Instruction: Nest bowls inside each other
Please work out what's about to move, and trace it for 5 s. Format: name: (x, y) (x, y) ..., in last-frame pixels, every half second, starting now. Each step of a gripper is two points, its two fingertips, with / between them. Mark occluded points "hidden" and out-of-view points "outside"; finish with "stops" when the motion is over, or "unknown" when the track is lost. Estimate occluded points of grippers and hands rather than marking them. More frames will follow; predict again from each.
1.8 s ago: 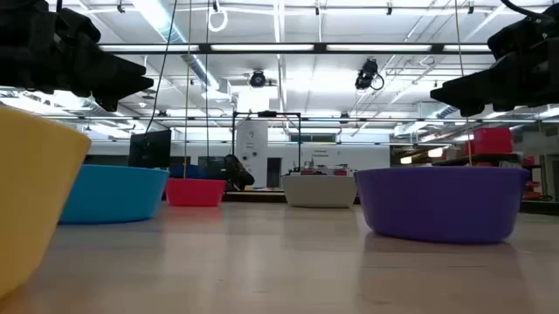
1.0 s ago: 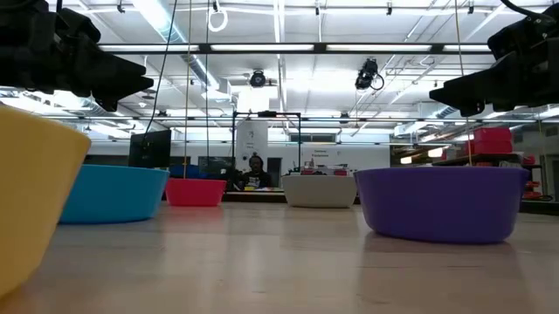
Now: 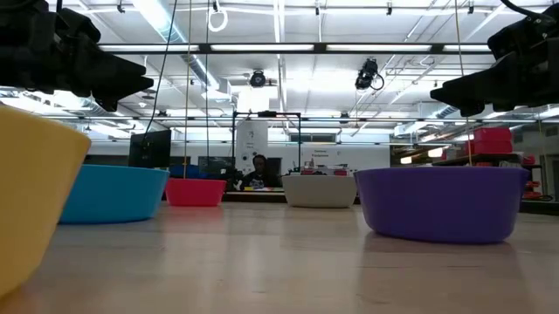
robot's left gripper: (153, 86)/(146, 75) (153, 85)/(146, 75) (153, 85)/(146, 75) (154, 86)/(149, 76) (165, 129)/(165, 125) (177, 138)/(178, 135) stops
robot's right gripper: (441, 90)/(429, 97) (441, 90)/(429, 98) (441, 83)/(428, 92) (428, 92)/(424, 103) (420, 123)/(415, 135) (410, 109)/(399, 131) (411, 160)/(402, 177) (416, 173)/(409, 186) (321, 122)/(320, 140) (188, 129)/(200, 150) (156, 136)/(173, 154)

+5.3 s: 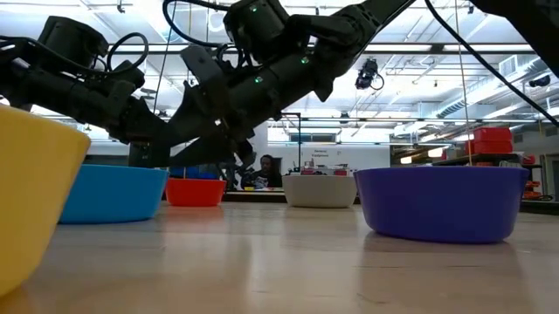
blue bowl: (103, 194) (103, 194) (101, 187) (101, 170) (138, 135) (241, 123) (314, 142) (327, 163) hidden hidden hidden
robot's left gripper: (177, 139)/(178, 135) (177, 137)/(179, 133) (177, 137)/(179, 134) (177, 137)/(179, 134) (174, 143)/(176, 140) (173, 145)/(175, 142) (175, 141)/(176, 137) (175, 142)/(175, 138) (176, 140)/(177, 135) (181, 129)/(182, 125) (189, 173)/(193, 170)
robot's right gripper: (155, 148)/(172, 165) (152, 162)/(170, 178) (146, 179)/(163, 194) (149, 181)/(149, 182) (171, 126)/(171, 126) (274, 109)/(274, 109) (330, 133)/(330, 133) (346, 156)/(346, 156) (341, 170)/(343, 170) (323, 159)/(337, 164) (297, 137)/(308, 145)

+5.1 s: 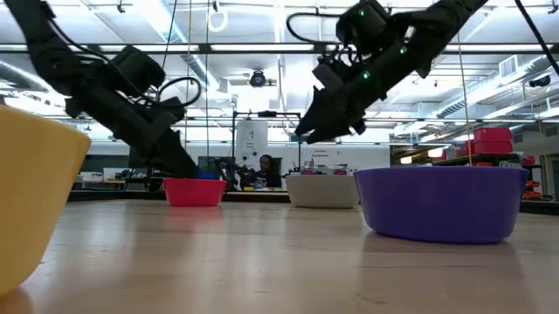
red bowl: (195, 192) (194, 192) (197, 187) (210, 181) (264, 143) (304, 150) (318, 162) (317, 175) (314, 178) (314, 177) hidden
robot's left gripper: (192, 176)/(197, 173) (188, 181)/(195, 179) (196, 197)/(200, 197) (221, 180)/(221, 180) (268, 127)/(268, 127) (324, 148)/(324, 148) (327, 158)/(327, 158) (327, 176)/(327, 176) (315, 182)/(316, 182) (315, 174)/(321, 173) (326, 154)/(330, 144)
robot's right gripper: (296, 134)/(307, 142) (298, 128)/(309, 135) (301, 97)/(310, 105) (325, 67)/(331, 74) (439, 7)/(441, 18) (457, 42)/(456, 53) (464, 40)/(462, 51) (464, 36)/(462, 49) (465, 21)/(460, 41) (466, 23)/(461, 43) (467, 27)/(462, 46)

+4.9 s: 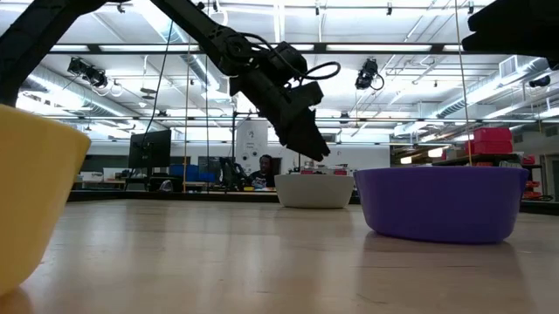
purple bowl: (441, 203) (441, 203) (441, 203) (419, 191) (397, 179) (376, 167) (311, 135) (315, 150) (319, 165) (322, 181) (322, 183)
robot's left gripper: (320, 158)/(326, 152) (333, 148)/(331, 137) (279, 45)/(274, 26) (204, 75)/(196, 57) (188, 104)/(178, 87) (180, 121)/(171, 107) (179, 123)/(170, 111) (179, 123)/(170, 111) (179, 123)/(170, 111) (179, 123)/(170, 111) (172, 126)/(154, 106)
robot's right gripper: (467, 25)/(461, 44) (479, 45)/(469, 66) (436, 133)/(436, 144) (430, 178)/(433, 181) (433, 183)/(434, 186) (381, 148)/(381, 148) (332, 118)/(332, 118) (327, 136)/(327, 136) (337, 164)/(337, 164) (333, 166)/(339, 169) (310, 139)/(323, 147)

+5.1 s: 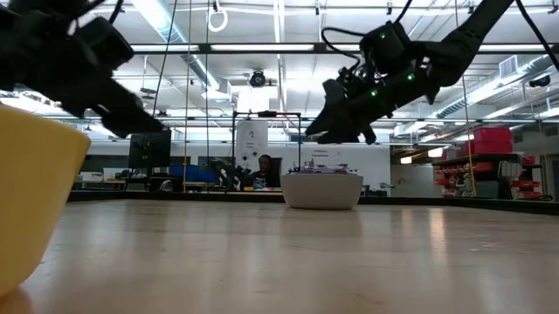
yellow bowl: (22, 197) (22, 197) (22, 197) (22, 197) (22, 196) (26, 180) (141, 72) (255, 28) (291, 63) (307, 106) (323, 149)
robot's left gripper: (161, 128)/(134, 103) (101, 133)/(18, 81) (109, 132)/outside (76, 179)/outside (64, 212)/outside (51, 206)/(15, 192) (194, 102)/(194, 102) (278, 44)/(278, 44) (324, 91)/(324, 91) (320, 144)/(320, 144) (319, 153)/(319, 153)
robot's right gripper: (305, 134)/(316, 142) (301, 84)/(310, 100) (377, 33)/(367, 64) (400, 78)/(388, 104) (431, 74)/(401, 108) (436, 81)/(401, 116) (439, 80)/(400, 118) (445, 96)/(402, 130) (446, 112)/(405, 139) (468, 118)/(420, 144) (463, 118)/(422, 142)

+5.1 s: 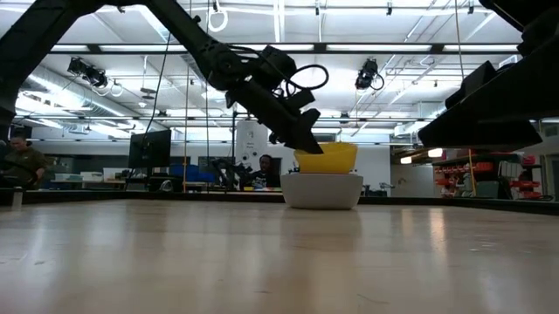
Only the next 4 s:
yellow bowl: (326, 158) (317, 172) (316, 176) (316, 178) stops
robot's left gripper: (319, 154)/(319, 154) (313, 166)/(313, 166) (309, 172)/(309, 172) (309, 173)/(316, 170) (316, 123)/(321, 116) (273, 12)/outside (207, 6)/outside (173, 36)/(149, 4) (167, 42)/(145, 11)
robot's right gripper: (463, 118)/(422, 142) (467, 117)/(423, 143) (471, 115)/(421, 144) (475, 113)/(419, 146) (479, 116)/(417, 149) outside/(462, 8) outside outside outside

